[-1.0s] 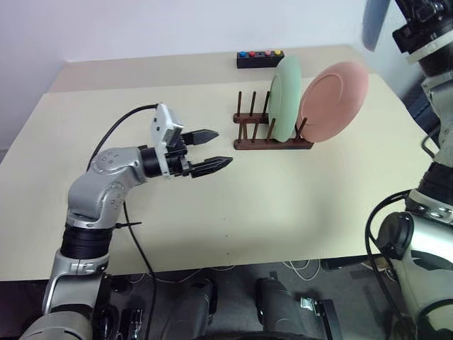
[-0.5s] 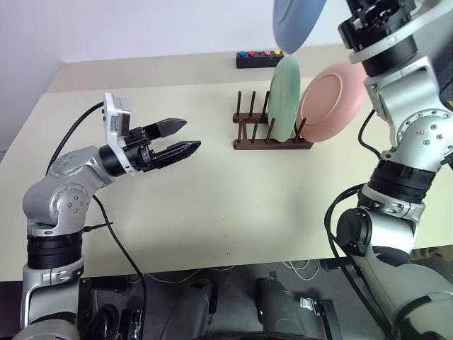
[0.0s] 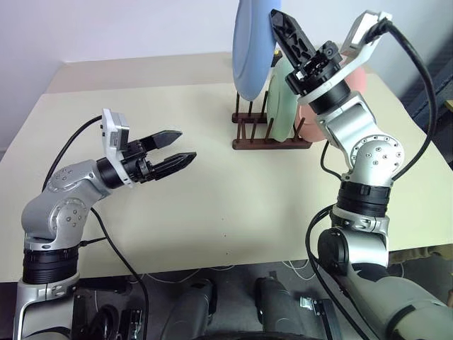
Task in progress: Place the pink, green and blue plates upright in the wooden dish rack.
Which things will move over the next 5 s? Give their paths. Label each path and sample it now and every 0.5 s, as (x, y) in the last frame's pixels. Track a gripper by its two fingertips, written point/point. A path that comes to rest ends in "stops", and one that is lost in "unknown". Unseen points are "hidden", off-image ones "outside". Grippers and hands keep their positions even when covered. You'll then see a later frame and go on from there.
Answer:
blue plate: (256, 38) (249, 63) (248, 71) (251, 84) (249, 95) stops
green plate: (284, 98) (284, 98) (284, 98) (284, 98) (284, 98) (297, 105) stops
left gripper: (183, 133)/(197, 153) (180, 130)/(196, 152) (180, 132)/(196, 156) (178, 132)/(195, 154) (178, 131)/(196, 154) (180, 131)/(197, 154) (182, 131)/(198, 155) (188, 130)/(202, 155) (197, 130)/(211, 155) (200, 130)/(213, 155) (200, 132)/(213, 158)
right gripper: (271, 11)/(275, 10) (257, 47)/(261, 47) (255, 57)/(259, 57) (255, 69)/(259, 69) (243, 79)/(247, 78) (238, 73)/(252, 74) (259, 59)/(274, 59) (312, 71)/(325, 68) (320, 113)/(328, 111) (315, 128)/(321, 126) (311, 127)/(315, 123)

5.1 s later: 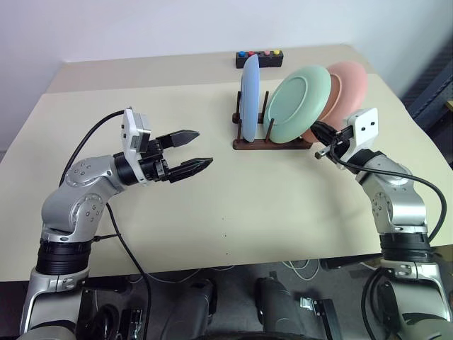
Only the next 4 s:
green plate: (297, 104) (288, 99) stops
pink plate: (331, 101) (331, 101) (331, 101) (331, 101) (331, 101) (329, 101) (318, 98) stops
left gripper: (200, 133)/(213, 159) (200, 133)/(213, 159) (200, 134)/(213, 159) (201, 135)/(214, 160) (203, 135)/(216, 160) (203, 135)/(216, 160) (202, 134)/(215, 160) (199, 133)/(212, 158) (156, 144)/(169, 167)
right gripper: (310, 125)/(314, 122) (303, 107)/(306, 103) (301, 93)/(305, 89) (418, 16)/(425, 11) (385, 94)/(390, 92) (353, 94)/(358, 91) (349, 80)/(356, 77) (389, 41)/(407, 38) (310, 169)/(323, 136)

